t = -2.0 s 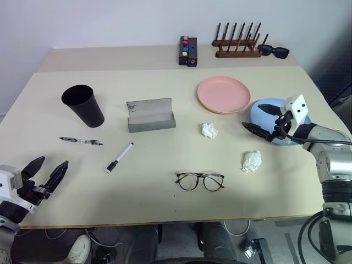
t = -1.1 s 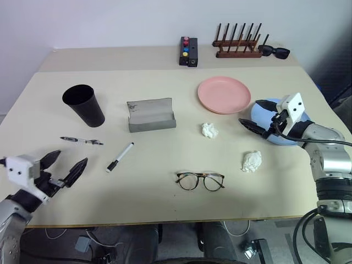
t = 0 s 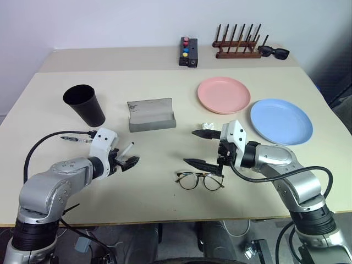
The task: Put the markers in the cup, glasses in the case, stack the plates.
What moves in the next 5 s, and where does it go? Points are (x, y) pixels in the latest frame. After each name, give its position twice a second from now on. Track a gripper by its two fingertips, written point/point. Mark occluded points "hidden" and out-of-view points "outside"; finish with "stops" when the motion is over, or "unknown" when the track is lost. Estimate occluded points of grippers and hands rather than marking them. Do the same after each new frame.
white marker with black cap: (120, 157) (123, 157) (76, 81) (59, 69) (59, 70) (59, 71) hidden hidden hidden hidden hidden
black and white patterned pen: (81, 141) (81, 141) (81, 141) (81, 141) (81, 141) (81, 141) (81, 141) (81, 141) (81, 141) (81, 141) (76, 147)
left gripper: (119, 148)/(140, 157) (128, 151)/(131, 153) (72, 77)/(78, 75) (54, 61)/(59, 59) (52, 61)/(58, 59) (52, 61)/(59, 60) (49, 62)/(66, 61) (31, 47)/(53, 50) (69, 113)/(90, 131) (83, 135)/(92, 154) (86, 146)/(88, 151)
right gripper: (191, 133)/(183, 160) (184, 135)/(176, 163) (171, 120)/(158, 145) (166, 115)/(152, 140) (163, 111)/(148, 136) (162, 108)/(146, 134) (162, 108)/(146, 134) (163, 106)/(147, 131) (163, 123)/(155, 152) stops

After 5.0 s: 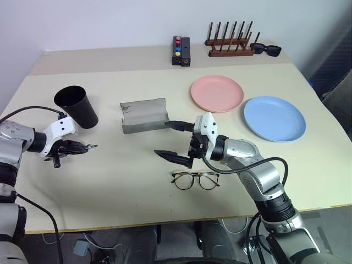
black and white patterned pen: (76, 147) (100, 125) (37, 54) (43, 67) (56, 81) (73, 102) (78, 101) hidden hidden (81, 101) (81, 101)
gray glasses case: (151, 116) (151, 116) (151, 116) (151, 116) (151, 116) (151, 116) (151, 116) (151, 117) (152, 122) (153, 128) (157, 138)
left gripper: (86, 146)/(88, 151) (108, 114)/(109, 118) (30, 39)/(36, 38) (35, 54)/(40, 53) (39, 55)/(49, 54) (45, 55)/(64, 56) (64, 45)/(87, 52) (104, 63)/(127, 82) (124, 98)/(139, 112) (144, 133)/(151, 142) (153, 151)/(155, 159)
right gripper: (164, 123)/(154, 151) (161, 119)/(150, 146) (157, 114)/(143, 138) (157, 113)/(142, 138) (157, 115)/(142, 139) (159, 114)/(145, 138) (165, 112)/(151, 137) (177, 113)/(164, 139) (188, 121)/(176, 147) (199, 129)/(188, 155) (201, 129)/(190, 155)

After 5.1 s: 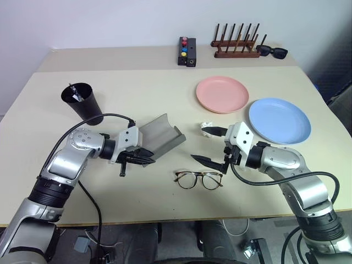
gray glasses case: (157, 140) (157, 150) (155, 137) (155, 137) (157, 139) (164, 144) stops
left gripper: (154, 154)/(156, 162) (145, 169)/(145, 177) (147, 153)/(147, 160) (149, 142)/(151, 151) (156, 150)/(160, 159) (154, 159)/(156, 162) (150, 158)/(150, 163) (151, 142)/(152, 155) (147, 119)/(151, 142) (175, 148)/(174, 177) (198, 159)/(193, 187)
right gripper: (201, 129)/(190, 155) (200, 127)/(189, 153) (198, 127)/(188, 153) (196, 127)/(186, 153) (195, 127)/(185, 154) (195, 129)/(185, 155) (194, 129)/(184, 155) (195, 129)/(185, 155) (198, 131)/(188, 156) (210, 138)/(200, 163) (220, 149)/(211, 175)

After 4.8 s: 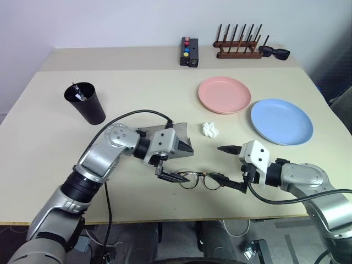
tortoiseshell eyeglasses: (200, 181) (200, 181) (201, 183) (200, 179) (198, 171) (168, 137) (166, 141) (167, 147) (168, 151) stops
left gripper: (194, 152)/(190, 181) (203, 169)/(197, 195) (206, 178)/(205, 184) (205, 176)/(204, 181) (202, 170)/(200, 174) (172, 134)/(172, 138) (169, 137)/(169, 141) (172, 144)/(171, 149) (171, 125)/(173, 135) (164, 111)/(165, 117) (158, 131)/(159, 134)
right gripper: (217, 148)/(208, 175) (225, 150)/(215, 176) (226, 150)/(215, 176) (231, 143)/(219, 168) (240, 135)/(227, 160) (221, 138)/(210, 164) (207, 141)/(198, 167) (204, 141)/(194, 167) (202, 140)/(193, 168) (196, 140)/(188, 167) (187, 140)/(178, 168)

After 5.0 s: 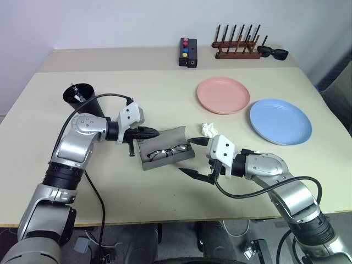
pink plate: (223, 95) (223, 95) (223, 95) (223, 95) (223, 95) (223, 95) (223, 95) (223, 95) (223, 95) (221, 94) (222, 70)
left gripper: (158, 131)/(159, 134) (156, 114)/(158, 117) (156, 124)/(157, 126) (159, 142)/(161, 145) (159, 145)/(161, 147) (159, 147)/(161, 149) (154, 140)/(155, 142) (145, 137)/(146, 140) (143, 139)/(144, 141) (141, 142)/(142, 145) (141, 141)/(142, 143)
right gripper: (187, 140)/(178, 168) (187, 140)/(179, 168) (189, 140)/(180, 167) (189, 140)/(181, 167) (188, 139)/(179, 167) (186, 139)/(177, 167) (195, 129)/(186, 156) (211, 112)/(200, 137) (227, 96)/(216, 119) (230, 109)/(224, 114) (221, 99)/(221, 103)

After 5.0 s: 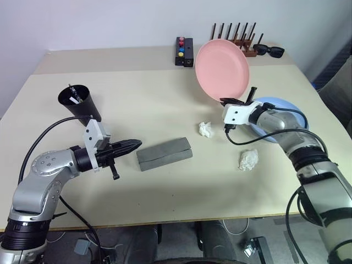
pink plate: (222, 70) (273, 94) (276, 105) (279, 113) (279, 113) (279, 113) (279, 113) (279, 113) (279, 113) (279, 113) (281, 117)
small crumpled white tissue: (209, 130) (209, 130) (209, 130) (209, 130) (208, 128) (250, 117) (278, 124) (278, 125) stops
large crumpled white tissue: (251, 161) (251, 161) (251, 161) (251, 161) (251, 161) (251, 161) (251, 161) (251, 161) (250, 161) (271, 129) (278, 121)
left gripper: (141, 141)/(142, 143) (150, 140)/(151, 142) (150, 141)/(151, 143) (149, 141)/(150, 143) (148, 140)/(150, 143) (151, 139)/(153, 141) (156, 136)/(158, 138) (161, 137)/(162, 140) (160, 140)/(161, 142) (160, 138)/(161, 141) (156, 139)/(157, 141)
right gripper: (221, 99)/(221, 103) (268, 117)/(267, 122) (243, 115)/(236, 129) (217, 110)/(205, 131) (213, 121)/(207, 129) (253, 116)/(250, 119) (283, 119)/(272, 124) (264, 147)/(253, 161) (251, 156)/(246, 162) (271, 124)/(266, 128) (283, 112)/(264, 122)

